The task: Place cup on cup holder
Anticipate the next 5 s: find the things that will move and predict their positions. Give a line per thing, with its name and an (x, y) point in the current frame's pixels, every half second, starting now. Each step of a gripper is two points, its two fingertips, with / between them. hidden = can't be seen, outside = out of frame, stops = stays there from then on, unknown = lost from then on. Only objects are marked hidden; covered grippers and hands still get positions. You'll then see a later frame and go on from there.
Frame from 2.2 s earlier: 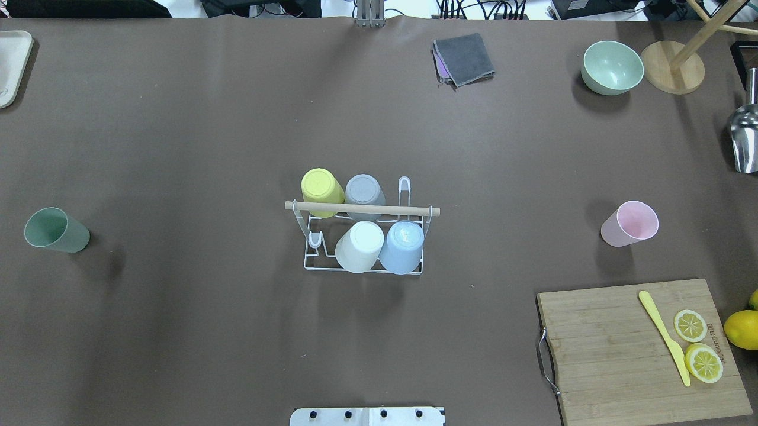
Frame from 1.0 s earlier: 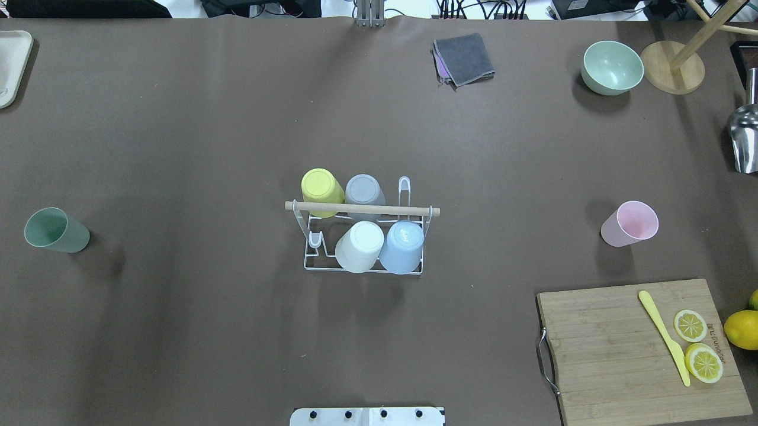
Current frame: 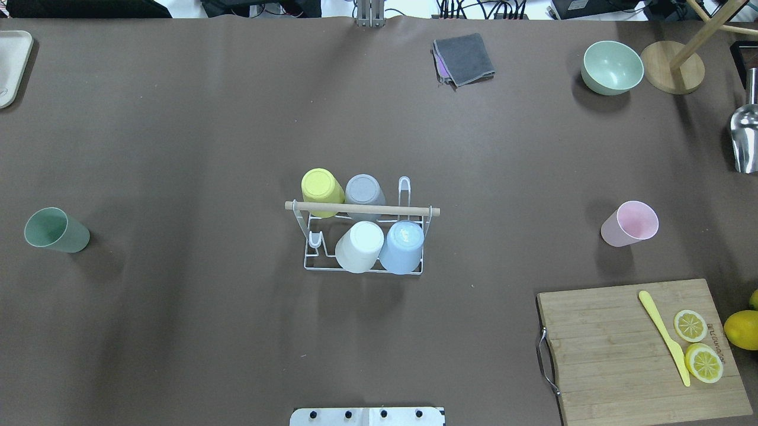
robot's left gripper: outside outside outside outside/(30, 72) (22, 76)/(75, 83) (35, 91)/(86, 98) (42, 112)/(93, 119) (66, 131)/(114, 133) (72, 151)/(118, 155) (60, 174)/(106, 186) (49, 195)/(93, 212)
robot's right gripper: outside (724, 163)/outside (681, 146)/(729, 151) (645, 149)/(692, 154) (619, 172)/(664, 174) (603, 190)/(648, 191) (601, 206)/(644, 203) (601, 208)/(645, 205) (597, 205)/(640, 202) stops

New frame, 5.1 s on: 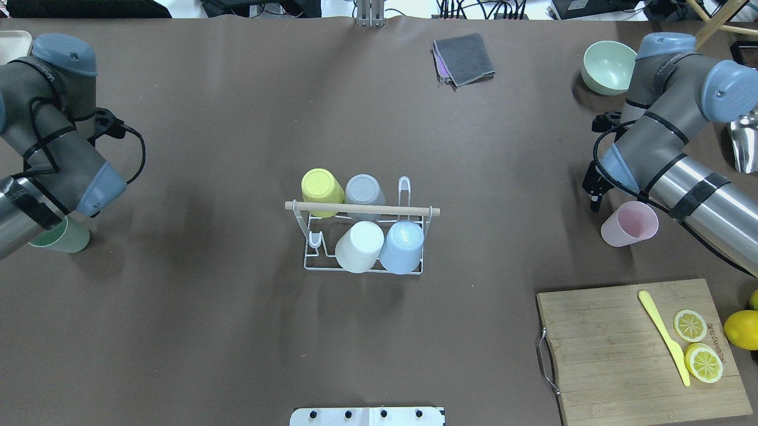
green cup: (57, 231) (57, 231) (57, 231) (57, 231) (57, 231) hidden hidden hidden hidden hidden (20, 130)
pink cup: (630, 224) (630, 224) (630, 224) (630, 224) (630, 226) (634, 218) (638, 209) (645, 195) (654, 177) (657, 164) (652, 155)
robot's left gripper: (49, 196)/(93, 213) (42, 199)/(85, 219) (48, 208)/(89, 229) (48, 212)/(90, 233) (49, 215)/(89, 236) (44, 223)/(85, 244) (45, 231)/(84, 252) (42, 240)/(72, 256) (28, 222)/(60, 238) (21, 187)/(56, 201) (18, 129)/(56, 140)
robot's right gripper: (593, 211)/(636, 208) (592, 221)/(634, 218) (595, 226)/(636, 223) (597, 230)/(637, 227) (599, 235)/(632, 232) (600, 235)/(630, 234) (603, 223)/(633, 222) (610, 207)/(640, 206) (616, 187)/(646, 186) (622, 172)/(653, 170) (614, 163)/(643, 159)

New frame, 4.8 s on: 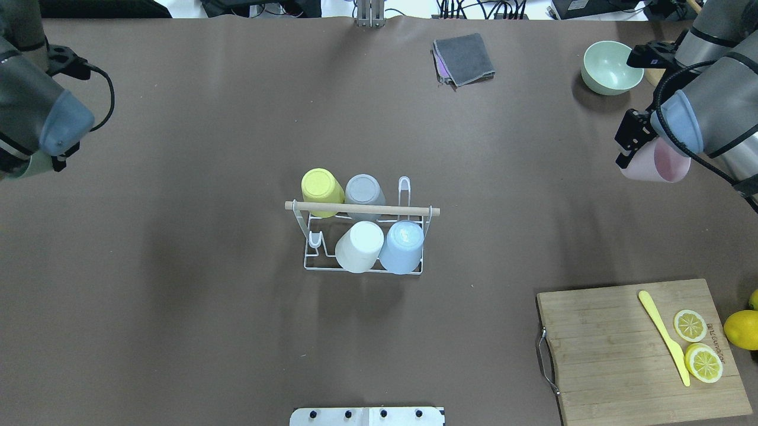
green cup: (23, 159) (30, 108) (53, 75) (79, 55) (107, 39) (136, 13) (182, 12) (234, 17) (272, 41) (293, 92) (310, 148)
pink cup: (656, 160) (654, 149) (660, 138) (663, 131) (662, 124) (664, 113) (663, 106) (662, 100) (663, 105) (663, 111) (660, 112)
robot's left gripper: (22, 157)/(58, 169) (19, 99)/(57, 109) (50, 66)/(87, 73) (80, 51)/(115, 55) (110, 33)/(142, 34) outside outside outside (273, 30)/(300, 28) (297, 83)/(321, 84) (311, 128)/(336, 135)
robot's right gripper: (618, 167)/(648, 164) (612, 155)/(640, 149) (625, 142)/(650, 134) (626, 138)/(646, 128) (625, 132)/(642, 120) (629, 118)/(644, 106) (630, 111)/(643, 95) (631, 106)/(643, 88) (633, 112)/(642, 92) (633, 119)/(640, 97) (633, 122)/(636, 98)

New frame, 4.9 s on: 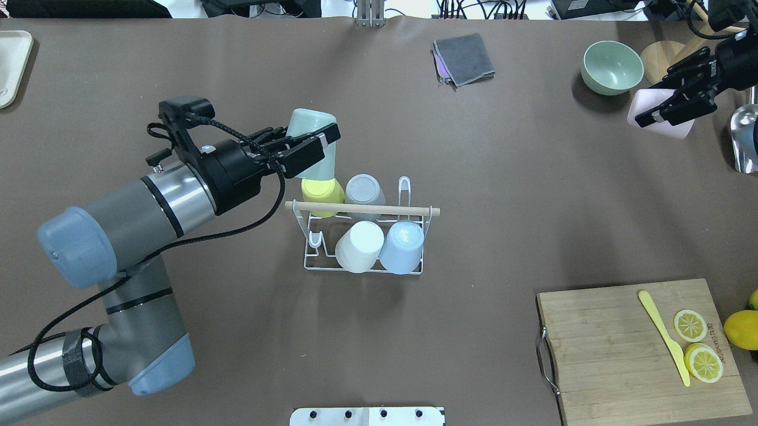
green cup: (311, 144) (305, 164) (298, 184) (303, 201) (307, 209) (312, 211) (314, 212) (310, 211) (306, 209) (306, 212) (310, 224)
pink cup: (661, 112) (654, 112) (648, 111) (641, 112) (626, 111) (612, 107) (609, 106) stops
robot's left gripper: (311, 125)/(335, 131) (296, 134)/(318, 145) (298, 160)/(320, 172) (303, 178)/(327, 190) (306, 185)/(329, 198) (311, 187)/(334, 199) (314, 188)/(337, 200) (309, 188)/(331, 199) (304, 185)/(327, 197) (303, 187)/(326, 199) (305, 194)/(329, 205)
robot's right gripper: (633, 122)/(637, 98) (631, 122)/(632, 95) (624, 127)/(622, 96) (619, 130)/(616, 98) (605, 132)/(601, 99) (589, 129)/(585, 95) stops

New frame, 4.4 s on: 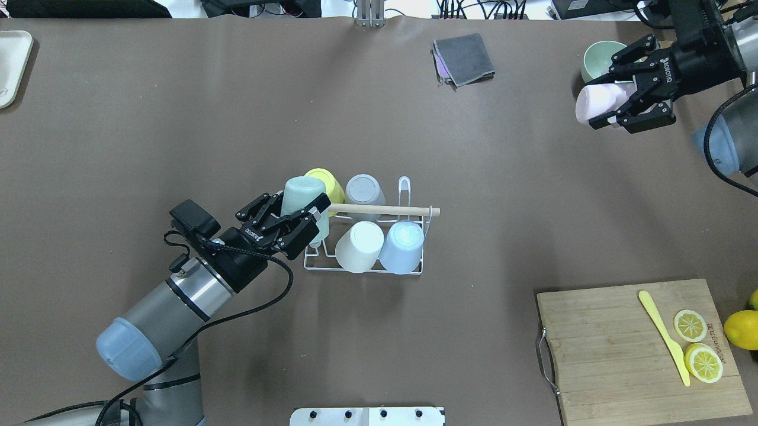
green cup: (304, 209) (309, 221) (313, 233) (316, 242) stops
pink cup: (605, 104) (604, 104) (603, 103) (602, 103) (602, 103) (602, 103) (601, 104) (580, 111) (558, 120) (524, 131) (491, 148)
robot's left gripper: (303, 186)/(326, 198) (303, 192)/(327, 204) (308, 195)/(333, 207) (305, 195)/(338, 211) (305, 182)/(338, 198) (296, 146)/(329, 163) (267, 113)/(302, 129) (221, 92)/(255, 104) (144, 79)/(176, 86) (92, 78)/(124, 81) (54, 81)/(87, 78)
robot's right gripper: (584, 127)/(580, 93) (583, 127)/(579, 92) (583, 127)/(578, 93) (582, 126)/(577, 92) (580, 126)/(575, 91) (581, 128)/(575, 93) (579, 129)/(573, 93) (559, 137)/(551, 101) (540, 146)/(530, 109) (507, 165)/(494, 127) (473, 180)/(457, 142)

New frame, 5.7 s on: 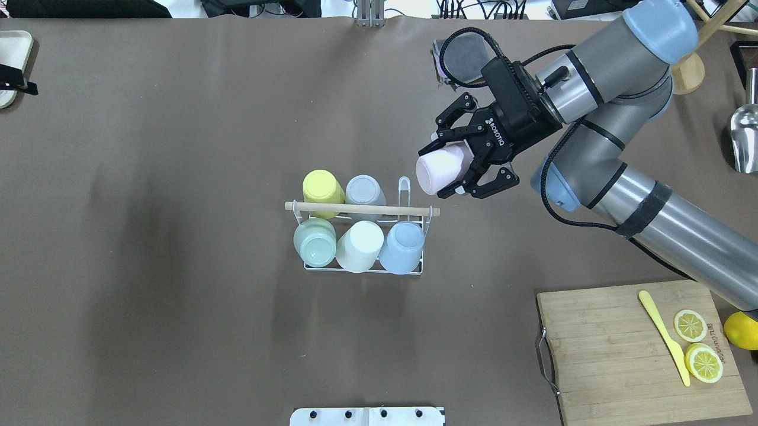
pink cup: (445, 168) (430, 156) (409, 141) (391, 162) (389, 174) (388, 187) (380, 187) (373, 183) stops
robot's left gripper: outside/(36, 89) outside outside outside outside outside outside outside stops
robot's right gripper: (433, 206)/(415, 168) (417, 194)/(400, 158) (396, 176)/(382, 141) (378, 199)/(363, 162) (369, 222)/(354, 186) (374, 225)/(359, 189) (368, 223)/(353, 187) (359, 218)/(344, 182) stops

